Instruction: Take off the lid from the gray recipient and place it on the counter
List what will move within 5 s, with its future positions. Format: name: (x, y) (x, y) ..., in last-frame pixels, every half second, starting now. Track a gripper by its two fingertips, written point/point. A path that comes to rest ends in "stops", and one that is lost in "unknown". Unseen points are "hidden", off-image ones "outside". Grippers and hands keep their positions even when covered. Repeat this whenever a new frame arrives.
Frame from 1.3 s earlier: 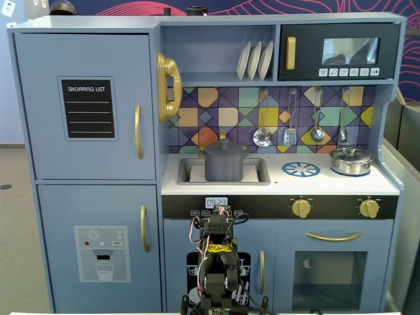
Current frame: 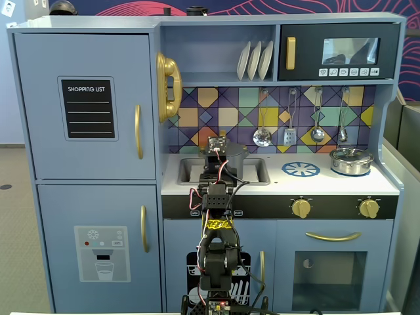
gray pot lid: (224, 148) (224, 148) (224, 148) (224, 148) (222, 146) (240, 149) (262, 154) (285, 159) (291, 168) (292, 177) (292, 177)
black robot gripper: (220, 164)/(214, 164) (228, 154)/(213, 154) (231, 148)/(216, 148) (230, 143)/(220, 143) (226, 141)/(218, 141) (244, 145)/(236, 144) (267, 149)/(260, 148) (291, 153)/(283, 151) (296, 163)/(288, 161) (296, 172)/(287, 169) (302, 174)/(286, 171)

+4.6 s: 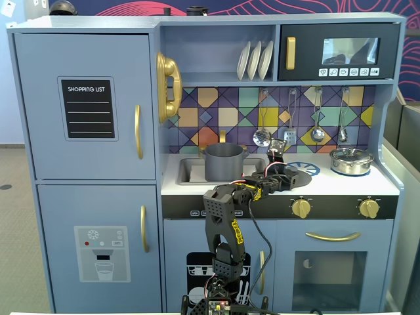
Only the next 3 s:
black robot gripper: (296, 172)/(287, 169) (303, 175)/(286, 171) (276, 154)/(264, 152) (254, 183)/(245, 181) (233, 212)/(226, 211) (221, 229)/(215, 229) (222, 228)/(216, 228)

